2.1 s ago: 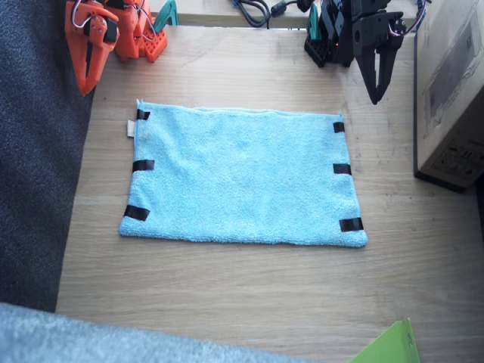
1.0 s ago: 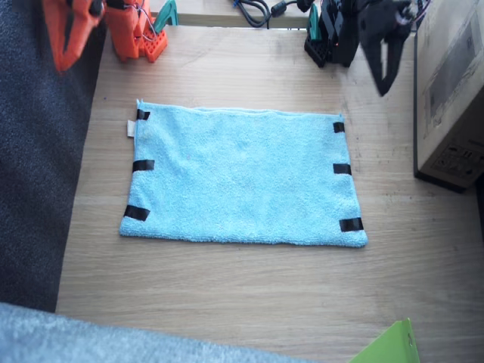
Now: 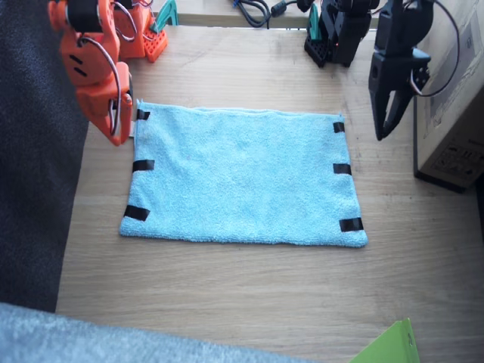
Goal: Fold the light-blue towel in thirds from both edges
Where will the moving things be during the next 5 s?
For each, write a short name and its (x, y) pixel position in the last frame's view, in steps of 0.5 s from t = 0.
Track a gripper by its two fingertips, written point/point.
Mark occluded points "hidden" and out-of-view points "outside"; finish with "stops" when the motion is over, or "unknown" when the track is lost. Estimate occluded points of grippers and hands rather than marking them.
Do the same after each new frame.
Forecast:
left gripper: (117, 145)/(123, 142) (129, 139)/(147, 135) (126, 143)/(146, 138) (125, 144)/(146, 139) (126, 146)/(147, 141) (127, 148)/(149, 143) stops
right gripper: (379, 141)/(383, 138) (374, 142)/(377, 141) (368, 143)/(371, 141) (350, 146)/(365, 147) (342, 145)/(359, 148) (341, 143)/(358, 146) (340, 141)/(357, 144) (339, 141)/(356, 143) (341, 148)/(357, 150) (337, 149)/(351, 151) (337, 147)/(347, 148)

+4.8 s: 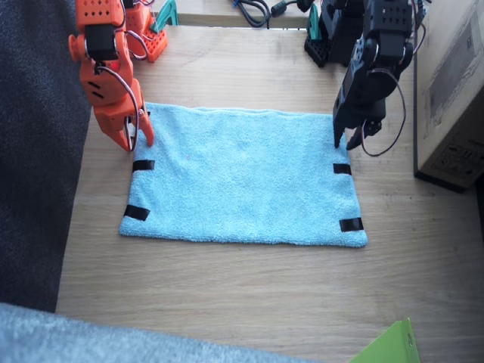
light-blue towel: (242, 177) (242, 177) (241, 176) (240, 176) (240, 175) (244, 175) (247, 175) (256, 174) (267, 174) (278, 173) (278, 173)
left gripper: (129, 150)/(150, 146) (130, 150)/(150, 145) (132, 148)/(147, 143) (134, 145)/(144, 142) (135, 142)/(141, 140) (152, 130)/(158, 127) (169, 118)/(175, 115) (194, 114)/(198, 111) (222, 116)/(226, 113) (251, 118)/(253, 116) (233, 126)/(241, 117)
right gripper: (337, 147)/(347, 149) (337, 145)/(348, 147) (335, 145)/(345, 145) (334, 145)/(341, 144) (333, 144)/(338, 143) (333, 144)/(338, 142) (333, 143)/(338, 142) (333, 143)/(338, 141) (333, 142)/(338, 141) (333, 141)/(338, 141) (333, 136)/(339, 135)

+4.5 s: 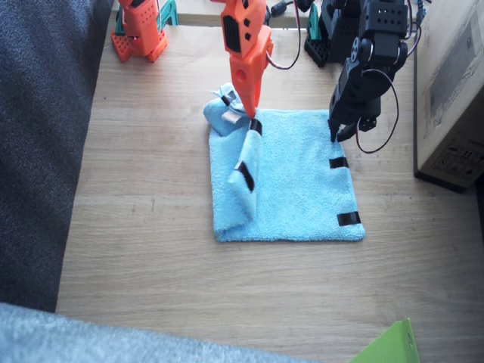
light-blue towel: (278, 173) (278, 173) (277, 173) (275, 173) (267, 173) (257, 171) (250, 169) stops
left gripper: (251, 118)/(253, 116) (233, 126)/(241, 117) (214, 133)/(228, 118) (199, 139)/(218, 119) (199, 140)/(218, 119) (196, 141)/(216, 120) (179, 141)/(196, 124) (142, 137)/(149, 130) (117, 121)/(120, 119) (108, 118)/(111, 116) (101, 121)/(104, 119)
right gripper: (333, 141)/(338, 141) (333, 136)/(339, 135) (333, 131)/(339, 130) (327, 126)/(333, 125) (297, 124)/(302, 124) (265, 119)/(269, 118) (279, 115)/(283, 114) (363, 120)/(367, 118) (393, 120)/(396, 119) (383, 115)/(385, 113) (375, 110)/(377, 109)

